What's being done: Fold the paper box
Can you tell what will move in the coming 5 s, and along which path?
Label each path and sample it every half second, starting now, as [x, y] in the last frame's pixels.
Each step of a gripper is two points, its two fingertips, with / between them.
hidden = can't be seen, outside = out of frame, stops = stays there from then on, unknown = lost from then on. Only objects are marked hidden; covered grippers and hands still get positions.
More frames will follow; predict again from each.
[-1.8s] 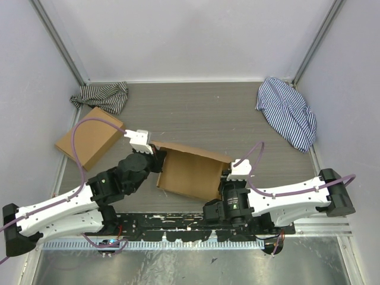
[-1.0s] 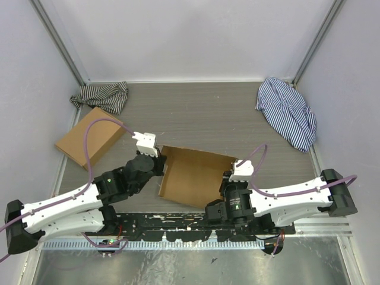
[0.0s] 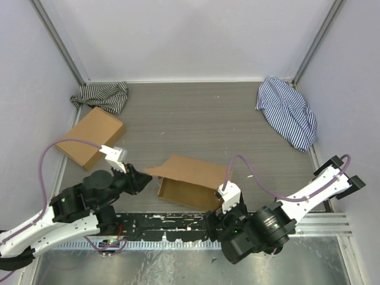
brown cardboard box with lid: [192, 182] [193, 187] [193, 189] [193, 189] [193, 189] [192, 187] [190, 183] [198, 157] [201, 144] stops
robot's left gripper: [148, 175]/[151, 176] [145, 171]/[149, 173] [159, 162]/[164, 164] [151, 142]/[155, 142] [152, 164]/[156, 163] [151, 168]/[155, 168] [157, 168]/[161, 168] [163, 136]/[167, 136] [153, 139]/[157, 138] [174, 131]/[176, 130] [179, 143]/[182, 142]
robot's right gripper: [203, 222]/[224, 208] [208, 216]/[223, 202] [205, 168]/[221, 164] [238, 134]/[238, 134] [236, 157]/[236, 157] [238, 179]/[238, 179] [229, 174]/[229, 174] [233, 134]/[233, 134] [232, 129]/[232, 129] [218, 135]/[218, 135] [218, 141]/[218, 141]

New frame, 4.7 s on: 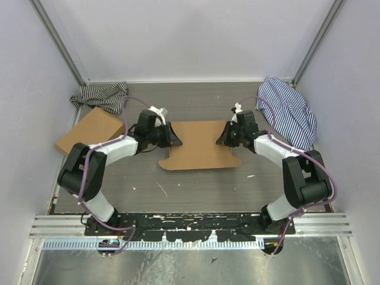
brown cardboard box with lid: [200, 146] [200, 145] [200, 145] [200, 144] [196, 140] [194, 137] stops
robot's left gripper: [179, 143]/[182, 143] [174, 143]/[179, 142] [163, 143]/[172, 142] [166, 149]/[174, 148] [167, 143]/[175, 142] [151, 134]/[164, 133] [153, 146]/[167, 145] [158, 150]/[172, 150] [161, 155]/[175, 155] stops
robot's right gripper: [218, 142]/[218, 142] [219, 141]/[220, 141] [219, 134]/[234, 138] [216, 143]/[230, 146] [212, 141]/[226, 144] [217, 128]/[235, 132] [217, 143]/[236, 146] [212, 152]/[231, 153] [210, 154]/[229, 155] [208, 157]/[226, 157] [212, 151]/[231, 150]

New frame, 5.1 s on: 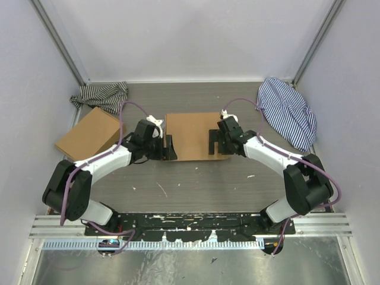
robot's left gripper: [163, 156]/[177, 157] [165, 155]/[179, 156] [162, 151]/[176, 152] [164, 153]/[178, 155] [166, 158]/[179, 158] [166, 158]/[179, 158] [167, 159]/[179, 160] [167, 159]/[179, 159] [167, 162]/[179, 162] [166, 164]/[178, 164] [162, 163]/[173, 163]
robot's right gripper: [211, 151]/[231, 151] [209, 155]/[228, 154] [209, 153]/[228, 152] [208, 153]/[227, 153] [208, 155]/[226, 155] stops

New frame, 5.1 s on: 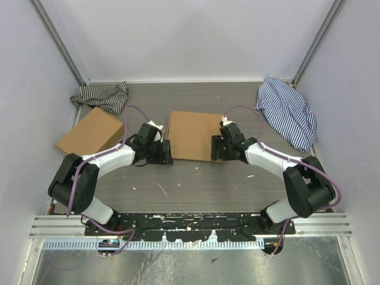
brown cardboard box with lid: [196, 136] [196, 136] [196, 136] [196, 136] [198, 145] [196, 149] [202, 151] [198, 151] [195, 151] [191, 151] [189, 150]
robot's left gripper: [161, 162]/[172, 163] [164, 158]/[164, 158] [168, 155]/[168, 155] [169, 160]/[169, 160] [171, 160]/[171, 160] [167, 163]/[167, 163] [185, 179]/[186, 179] [208, 179]/[208, 179] [220, 180]/[220, 180] [214, 172]/[215, 172] [206, 160]/[216, 165]
robot's right gripper: [212, 157]/[225, 157] [218, 149]/[221, 149] [204, 100]/[204, 100] [193, 110]/[194, 110] [188, 121]/[189, 121] [187, 125]/[188, 125] [213, 122]/[214, 122] [223, 133]/[224, 133] [218, 135]/[219, 135] [202, 130]/[203, 130] [210, 125]/[215, 125]

